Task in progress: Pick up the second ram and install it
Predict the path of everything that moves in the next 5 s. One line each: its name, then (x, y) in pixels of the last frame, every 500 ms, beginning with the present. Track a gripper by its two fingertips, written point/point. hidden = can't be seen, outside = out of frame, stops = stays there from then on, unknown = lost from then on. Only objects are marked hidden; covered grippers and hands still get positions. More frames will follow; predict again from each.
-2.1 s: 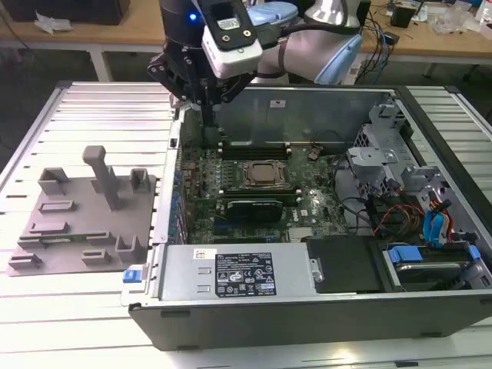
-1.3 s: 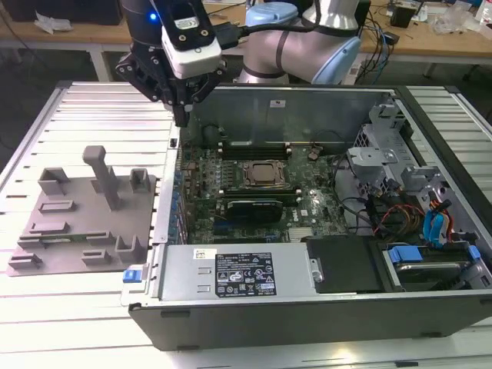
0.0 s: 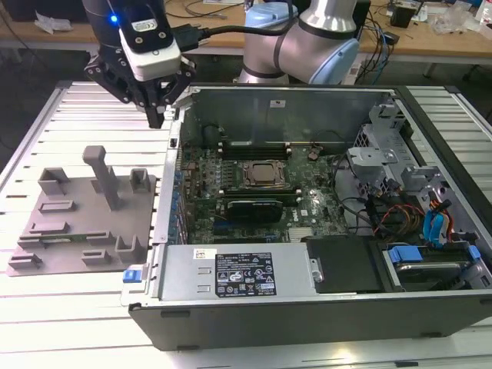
black robot gripper: (153, 128)/(158, 128) (144, 129)/(150, 129) (136, 129)/(141, 129) (127, 130)/(133, 130) (119, 131)/(124, 131) (111, 132)/(116, 132) (104, 133)/(109, 133) (97, 134)/(103, 134) (90, 135)/(95, 135) (81, 136)/(87, 136) (71, 138)/(77, 138)

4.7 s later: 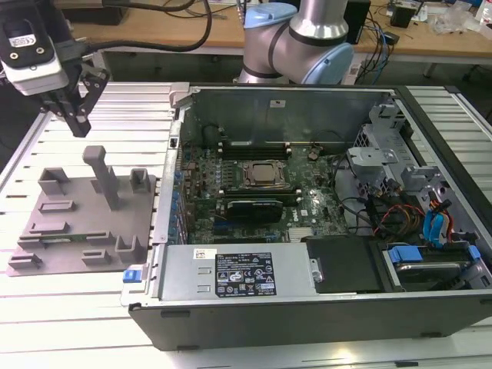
black robot gripper: (78, 137)/(83, 137) (67, 138)/(73, 138) (61, 140)/(67, 140) (58, 143)/(63, 143) (54, 147)/(59, 147) (49, 150)/(54, 150) (44, 152)/(49, 152) (38, 154)/(44, 154) stops

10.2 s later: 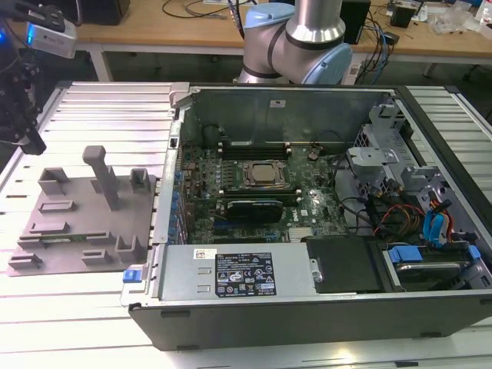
black robot gripper: (37, 155)/(42, 150) (36, 155)/(41, 150) (35, 155)/(39, 150) (34, 155)/(38, 151) (35, 156)/(39, 151) (36, 156)/(41, 152) (38, 157)/(42, 152) (32, 163)/(45, 146) (34, 167)/(47, 150) (38, 173)/(51, 157) (40, 176)/(53, 160)

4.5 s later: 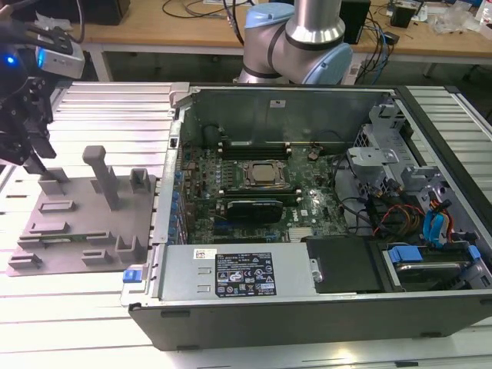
black robot gripper: (38, 173)/(51, 157) (40, 176)/(53, 160) (42, 179)/(55, 163) (44, 182)/(56, 166) (46, 186)/(59, 170) (48, 189)/(61, 174) (50, 193)/(62, 178) (52, 196)/(64, 182) (54, 200)/(66, 186) (56, 208)/(67, 192) (55, 214)/(66, 198)

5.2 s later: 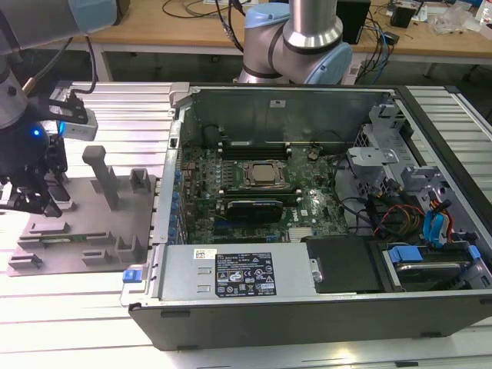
black robot gripper: (55, 216)/(65, 200) (57, 219)/(68, 204) (60, 222)/(70, 207) (61, 224)/(71, 209) (62, 233)/(72, 217) (63, 241)/(73, 225) (65, 243)/(72, 231) (68, 240)/(71, 234) stops

